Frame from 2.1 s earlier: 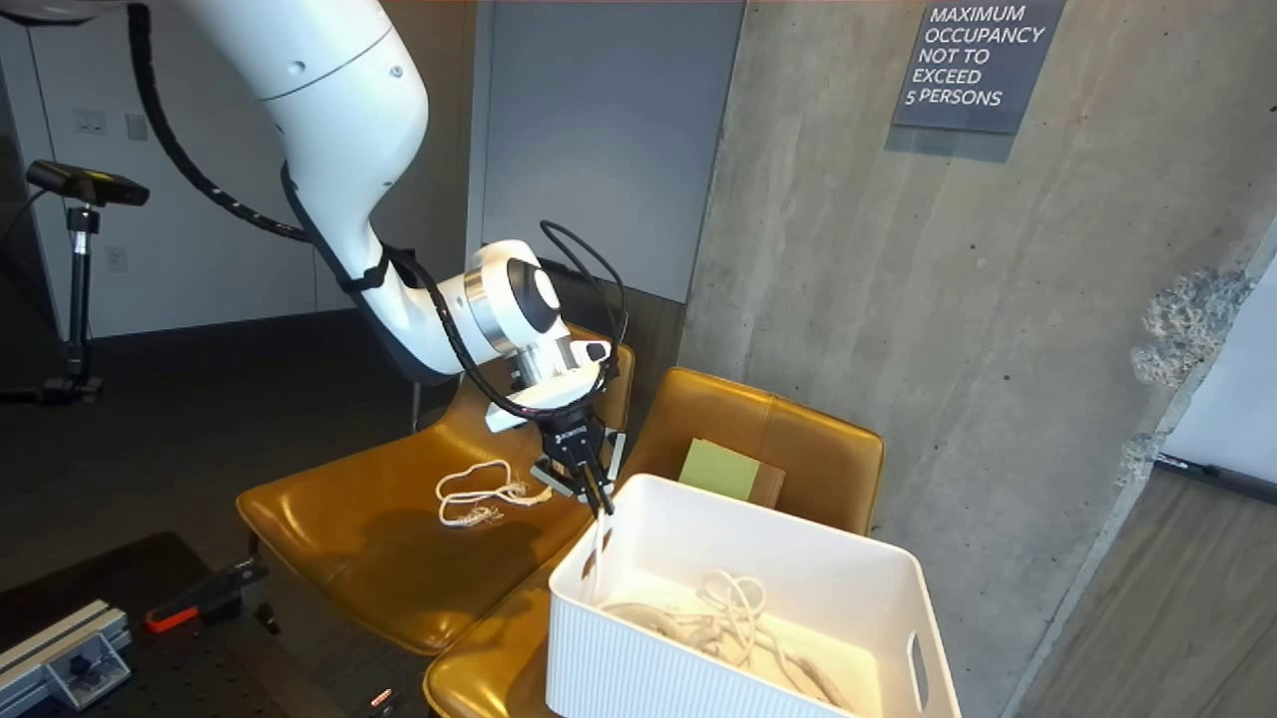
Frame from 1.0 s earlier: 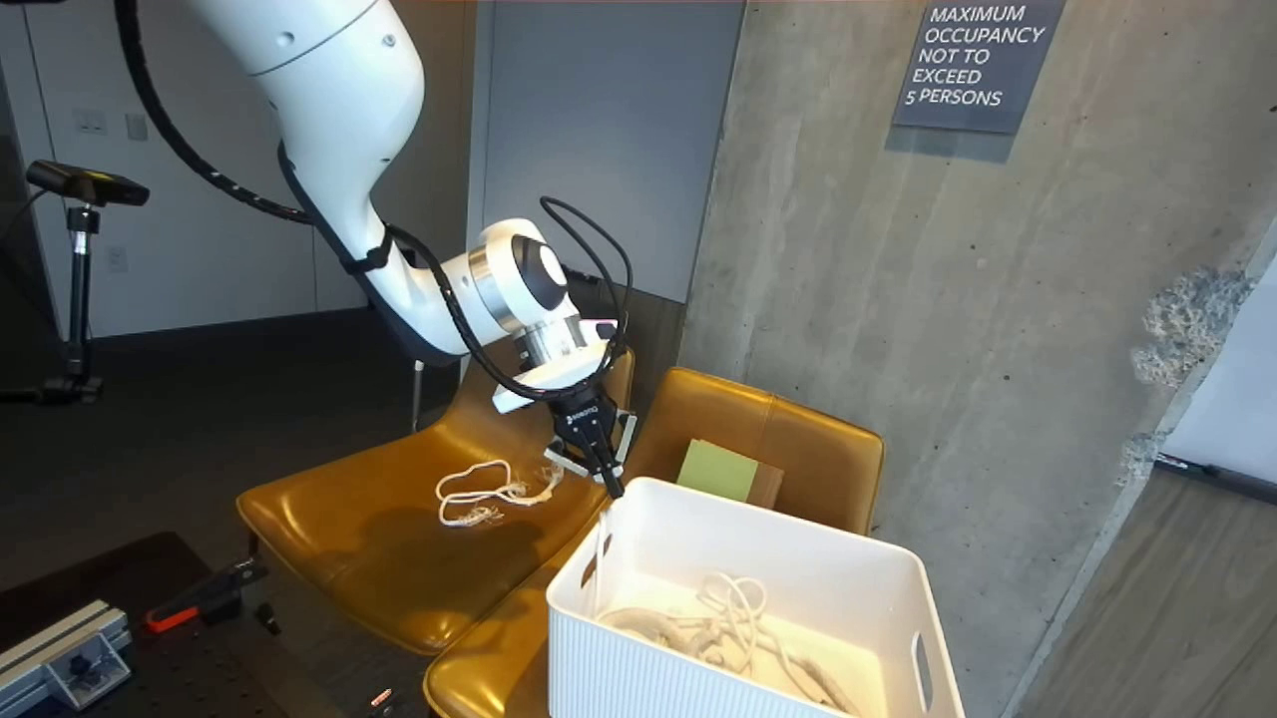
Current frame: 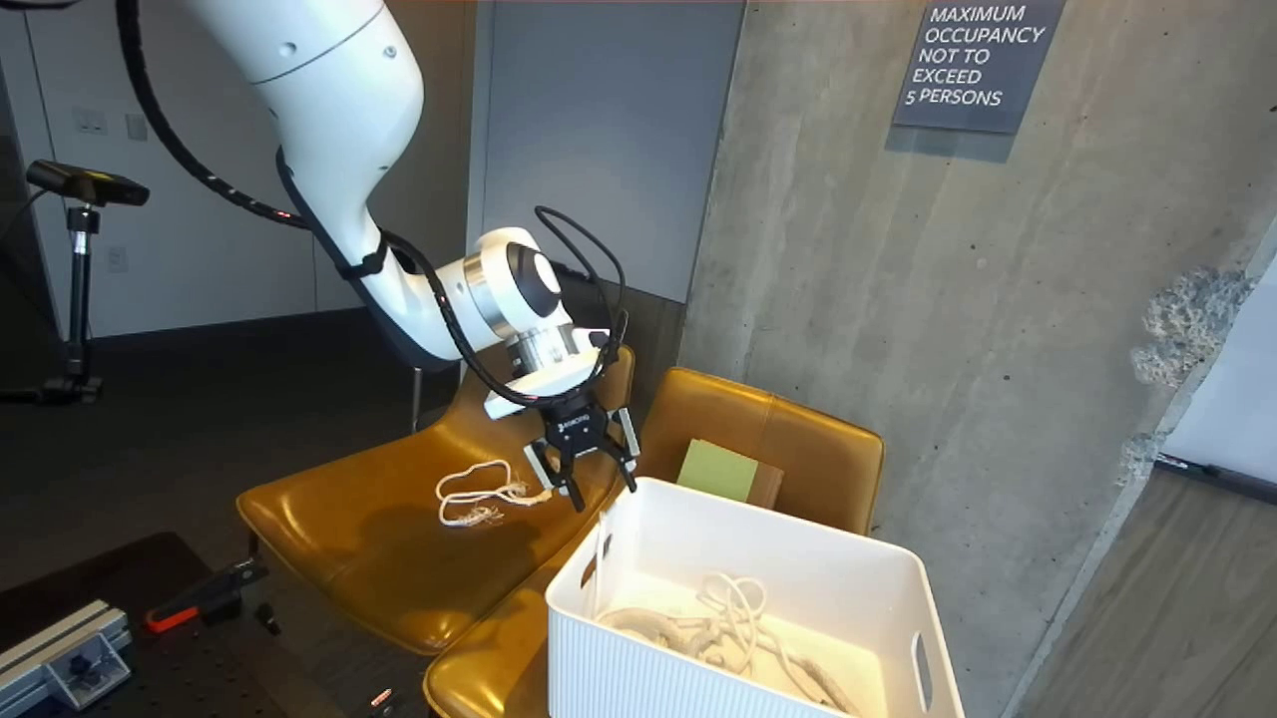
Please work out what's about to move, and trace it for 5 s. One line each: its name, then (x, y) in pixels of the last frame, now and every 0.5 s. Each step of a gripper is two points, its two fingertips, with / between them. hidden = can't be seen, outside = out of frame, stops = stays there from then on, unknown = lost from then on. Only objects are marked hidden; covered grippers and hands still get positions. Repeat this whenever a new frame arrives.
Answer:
gripper: (634, 487)/(587, 505) (627, 493)/(579, 511) (620, 518)/(608, 522) (619, 520)/(612, 522) (618, 518)/(613, 519) (618, 518)/(612, 520) (624, 513)/(609, 518) (624, 515)/(615, 518) (642, 514)/(609, 524) (637, 519)/(616, 525) (644, 511)/(604, 524)

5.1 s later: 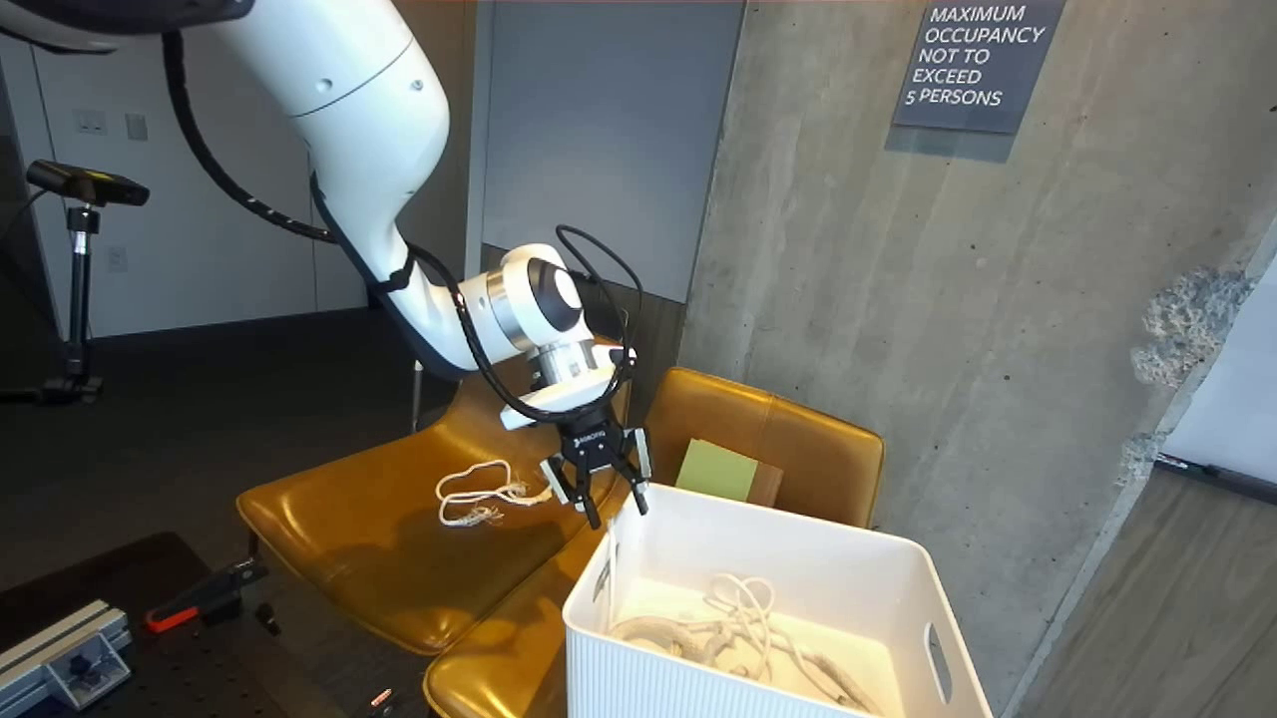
thin white rope: (613, 570) (613, 570) (613, 570) (622, 567) (666, 549) (683, 607) (684, 629) stops
gripper: (645, 510)/(602, 523) (641, 511)/(607, 522) (626, 513)/(616, 516) (623, 512)/(621, 513) (691, 492)/(689, 492) (751, 483)/(736, 485) (603, 475)/(559, 474) (492, 464)/(435, 464) (503, 439)/(448, 440) (499, 479)/(445, 478) (468, 529)/(414, 527)

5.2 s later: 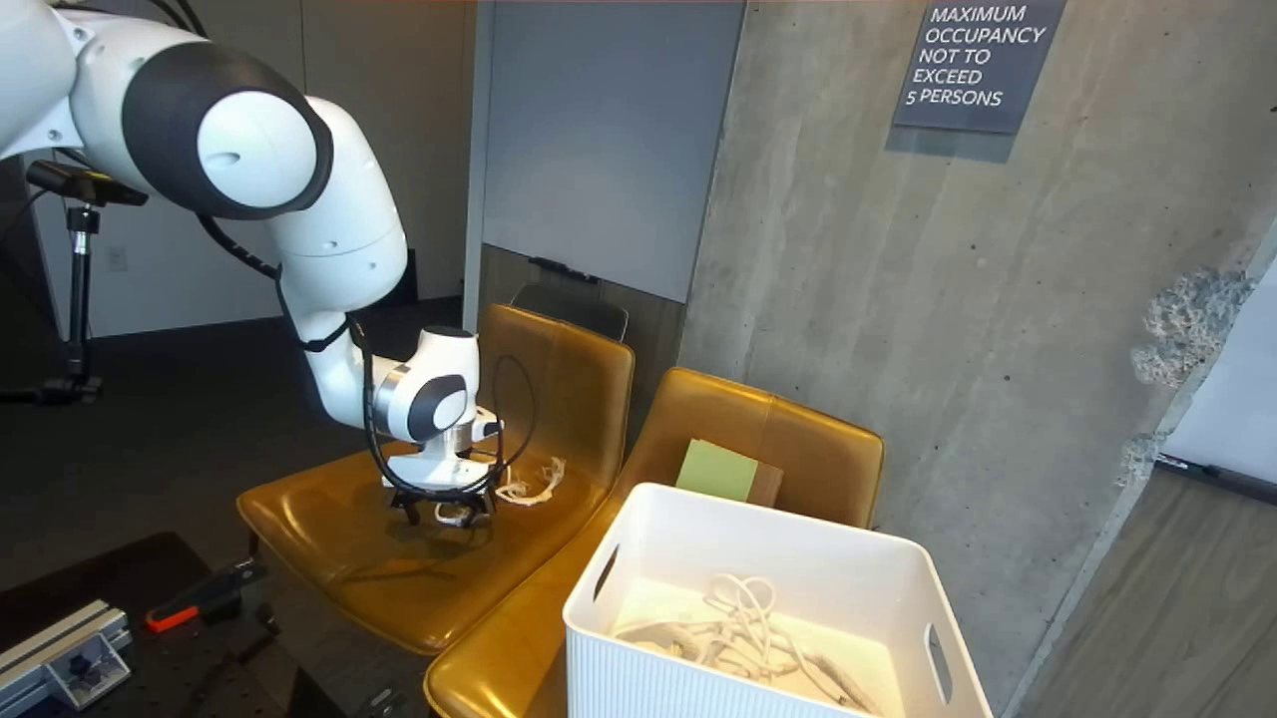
short white rope: (473, 507) (473, 503) (494, 479) (520, 449) (555, 381) (631, 306) (654, 399) (663, 534) (668, 614) stops
gripper: (470, 530)/(417, 527) (476, 526)/(447, 525) (479, 517)/(479, 517) (518, 446)/(518, 446) (563, 336)/(563, 336) (648, 255)/(648, 255) (772, 357)/(772, 357) (779, 458)/(748, 449) (628, 444)/(571, 435) (537, 418)/(482, 416) (537, 436)/(487, 435)

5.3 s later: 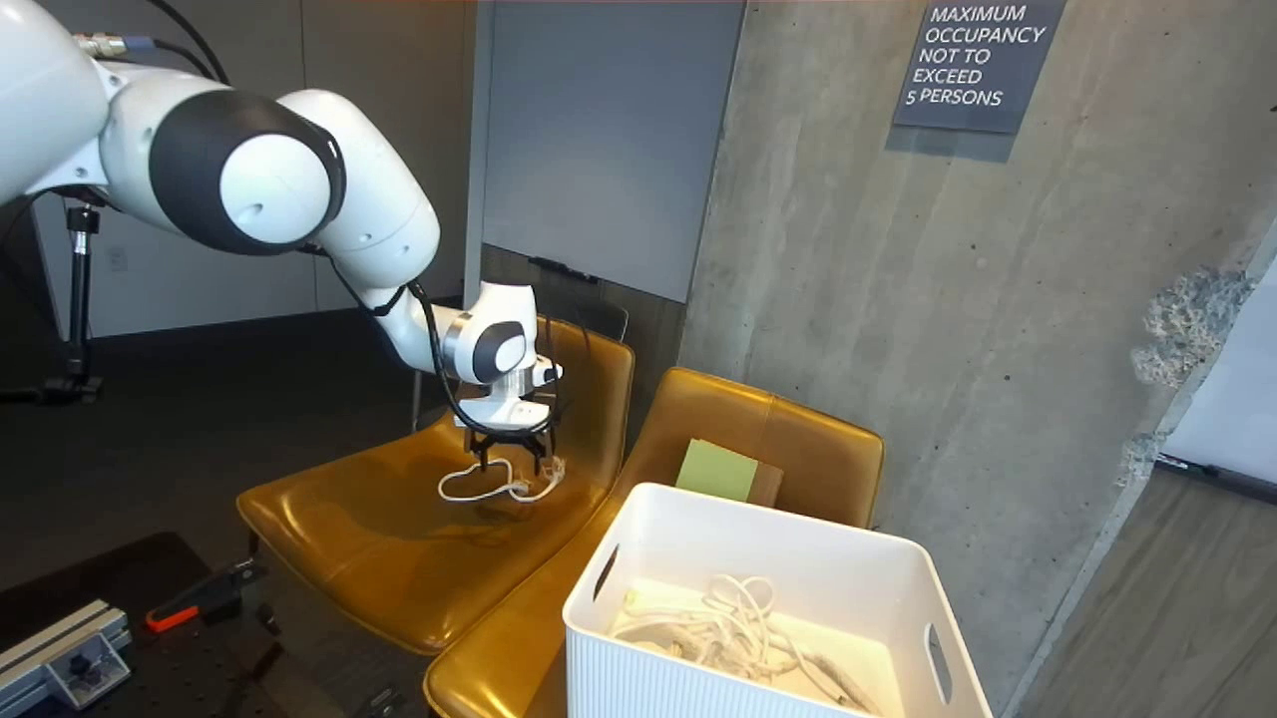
long white rope: (501, 481) (501, 481) (501, 483) (503, 485) (524, 479) (548, 464) (580, 442) (620, 385) (662, 306) (705, 258) (751, 330)
gripper: (537, 469)/(489, 467) (549, 485)/(502, 482) (544, 505)/(503, 502) (530, 505)/(515, 503) (544, 494)/(544, 494) (592, 426)/(592, 426) (625, 357)/(625, 357) (669, 281)/(669, 281) (744, 119)/(744, 119) outside outside

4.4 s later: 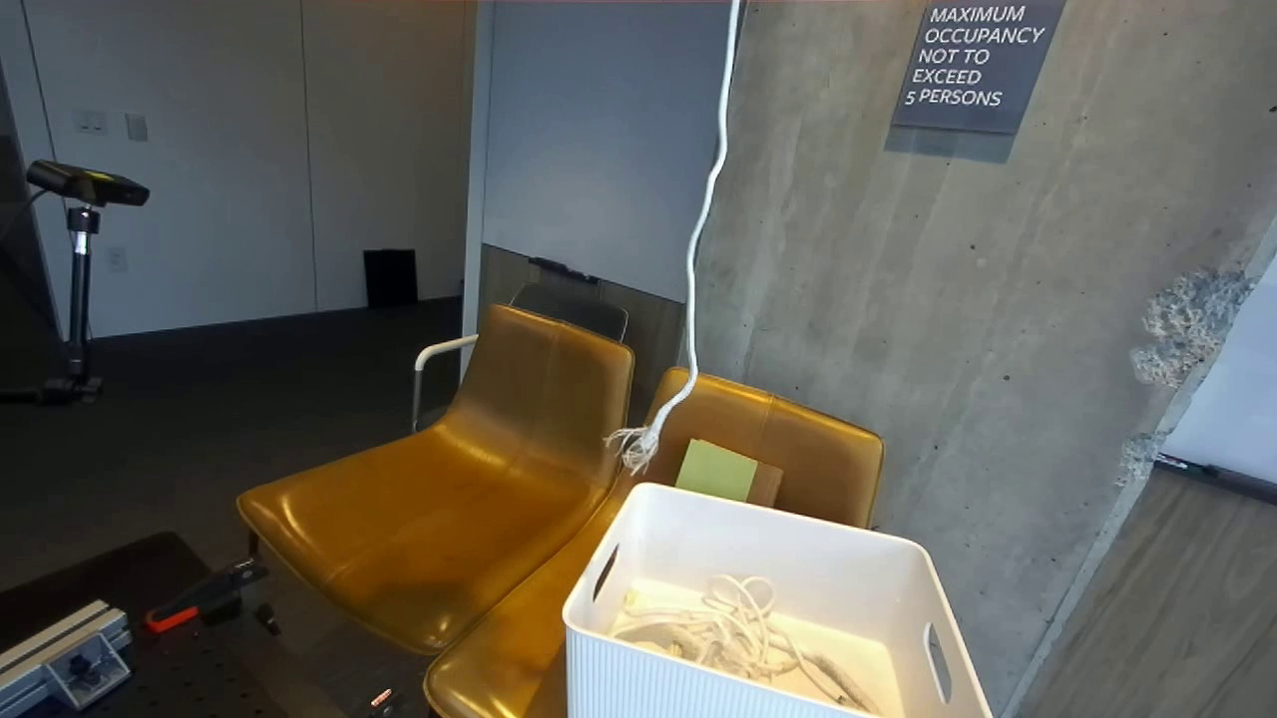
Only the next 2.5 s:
long white rope: (696, 243) (742, 315) (788, 387) (801, 462) (752, 543) (702, 625)
gripper: outside outside (945, 139)/(945, 139) (873, 256)/(868, 256) (895, 315)/(830, 312) (876, 315)/(778, 311)

